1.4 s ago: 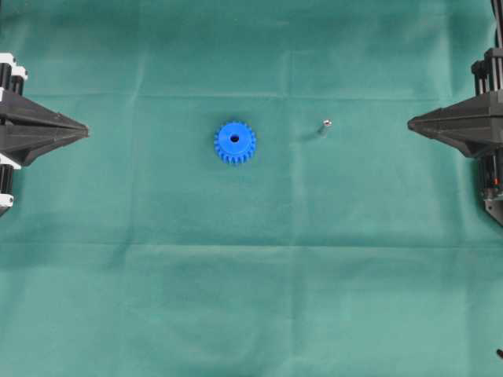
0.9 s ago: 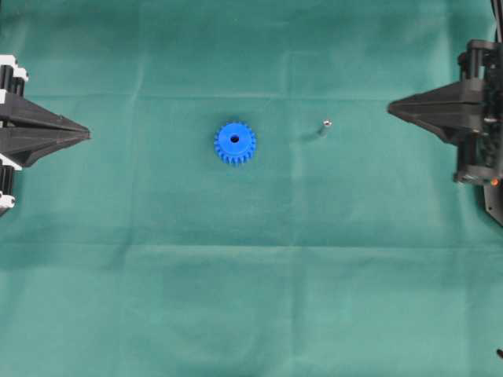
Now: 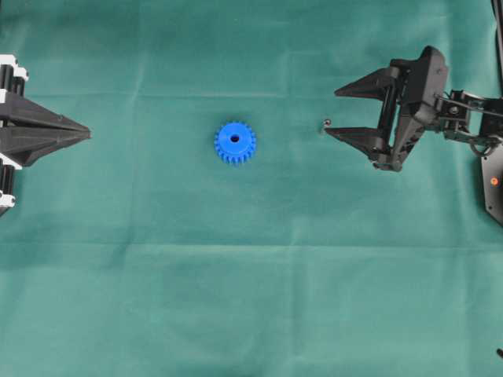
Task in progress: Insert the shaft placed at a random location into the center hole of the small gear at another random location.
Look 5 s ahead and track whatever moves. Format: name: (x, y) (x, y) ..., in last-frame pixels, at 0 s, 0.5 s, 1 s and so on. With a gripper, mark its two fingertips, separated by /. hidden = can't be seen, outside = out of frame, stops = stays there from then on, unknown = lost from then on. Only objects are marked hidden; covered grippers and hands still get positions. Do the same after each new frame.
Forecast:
small metal shaft: (325, 128) (325, 128) (325, 127) (325, 122) (325, 113) (317, 114) (309, 114) (264, 118) (239, 120) (233, 123) (233, 129)
robot's right gripper: (322, 131)/(333, 89) (317, 137)/(327, 97) (320, 124)/(324, 110) (321, 121)/(322, 115) (325, 104)/(327, 97) (329, 103)/(331, 96) (303, 109)/(304, 102) (257, 114)/(258, 106) (231, 117)/(232, 109) (226, 119)/(227, 112) (225, 125)/(226, 118)

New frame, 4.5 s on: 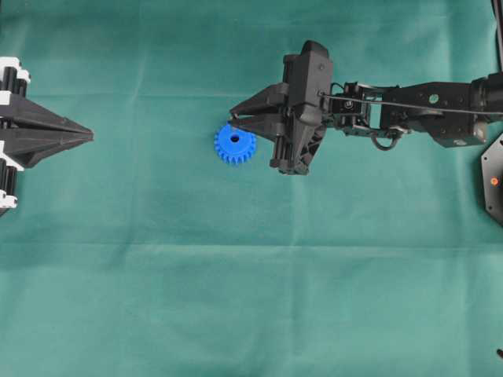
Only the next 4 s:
small metal shaft: (233, 123) (233, 129) (234, 132) (234, 135) (234, 138) stops
robot's right gripper: (226, 119)/(227, 112) (225, 125)/(226, 118) (224, 130)/(225, 123) (225, 132)/(226, 125) (226, 136)/(227, 129) (227, 137)/(227, 131) (222, 152)/(227, 114) (223, 144)/(229, 98) (278, 135)/(284, 83)

